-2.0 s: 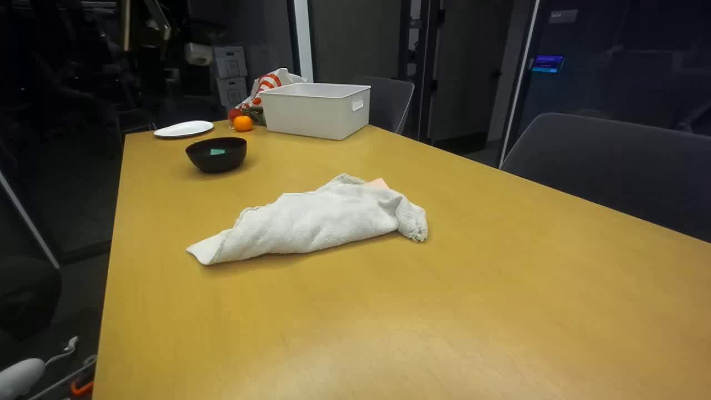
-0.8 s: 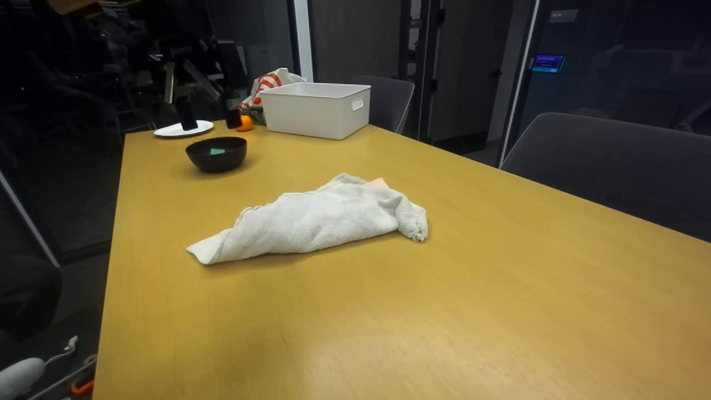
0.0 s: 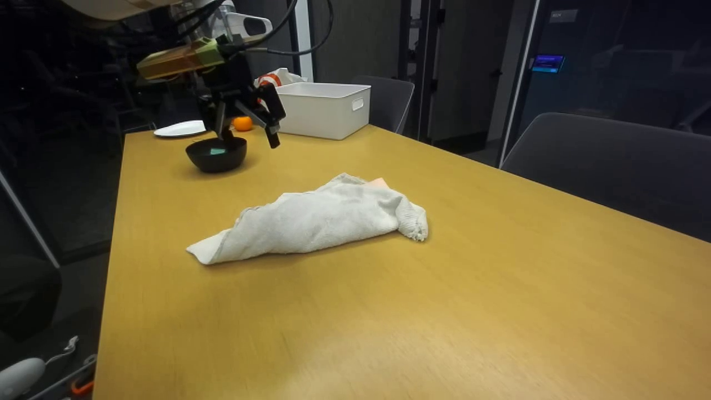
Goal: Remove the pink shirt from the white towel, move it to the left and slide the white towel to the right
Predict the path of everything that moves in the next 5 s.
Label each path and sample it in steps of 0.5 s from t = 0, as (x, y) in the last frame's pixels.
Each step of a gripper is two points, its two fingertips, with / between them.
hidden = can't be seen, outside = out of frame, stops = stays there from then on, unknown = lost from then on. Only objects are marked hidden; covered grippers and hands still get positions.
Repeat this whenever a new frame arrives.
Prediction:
white towel: (315, 220) (315, 220) (315, 220) (315, 220) (315, 220) (314, 219) (313, 219) (318, 223) (323, 228) (323, 234) (323, 234)
pink shirt: (319, 209) (319, 209) (319, 209) (319, 209) (318, 209) (317, 208) (317, 208) (320, 213) (323, 218) stops
gripper: (276, 146)/(236, 151) (291, 168)/(254, 172) (316, 181)/(282, 182) (303, 184)/(270, 185) (306, 191)/(273, 192) (307, 200)/(278, 197) (303, 200)/(292, 198) (308, 189)/(305, 189) (321, 190)/(317, 190) (318, 205)/(301, 201) (319, 211)/(292, 205)

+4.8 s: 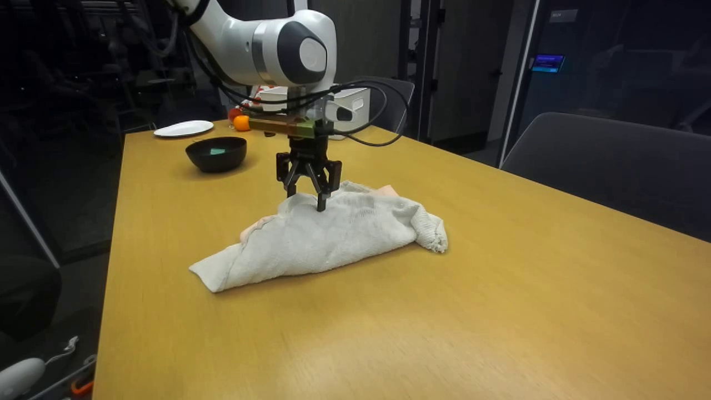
white towel: (323, 234) (323, 234) (323, 234) (328, 233) (337, 242) (348, 254) stops
gripper: (321, 211)/(293, 204) (314, 210)/(298, 206) (311, 205)/(309, 204) (357, 195)/(354, 194) (412, 219)/(408, 220) (416, 266)/(408, 270) (408, 217)/(387, 224) (337, 194)/(317, 188) (324, 223)/(302, 209) (318, 229)/(304, 219) (314, 219)/(312, 218)

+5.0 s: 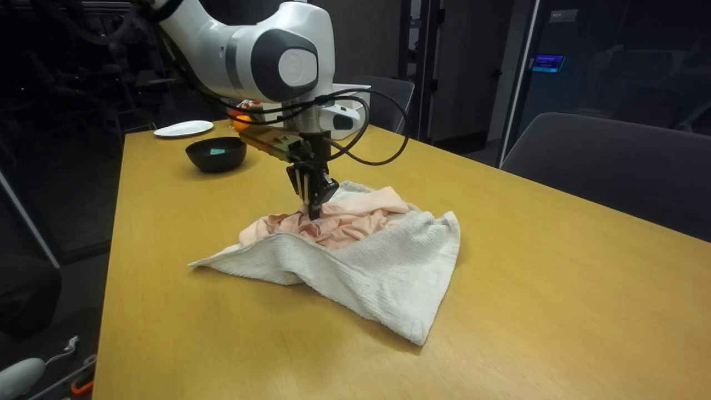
white towel: (350, 257) (355, 253) (360, 250) stops
pink shirt: (327, 222) (328, 184) (329, 145) (323, 115) (298, 137) (289, 168) (289, 174) stops
gripper: (314, 219)/(312, 218) (337, 170)/(335, 170) (334, 85)/(332, 86) (307, 18)/(304, 19) (286, 75)/(284, 76) (276, 137)/(273, 137) (286, 147)/(273, 146) (342, 145)/(314, 142) (334, 189)/(304, 185) (328, 218)/(298, 210) (336, 222)/(308, 211)

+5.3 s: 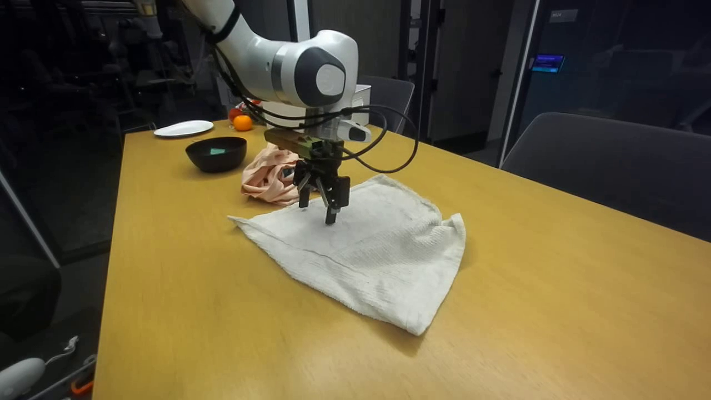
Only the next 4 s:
white towel: (364, 248) (367, 246) (371, 243) (392, 246) (416, 252) (448, 284) (452, 313) stops
gripper: (330, 224)/(305, 209) (334, 221)/(313, 205) (333, 219)/(322, 211) (356, 205)/(355, 204) (408, 167)/(407, 167) (434, 194)/(433, 195) (435, 259)/(428, 260) (427, 193)/(404, 197) (367, 114)/(338, 115)

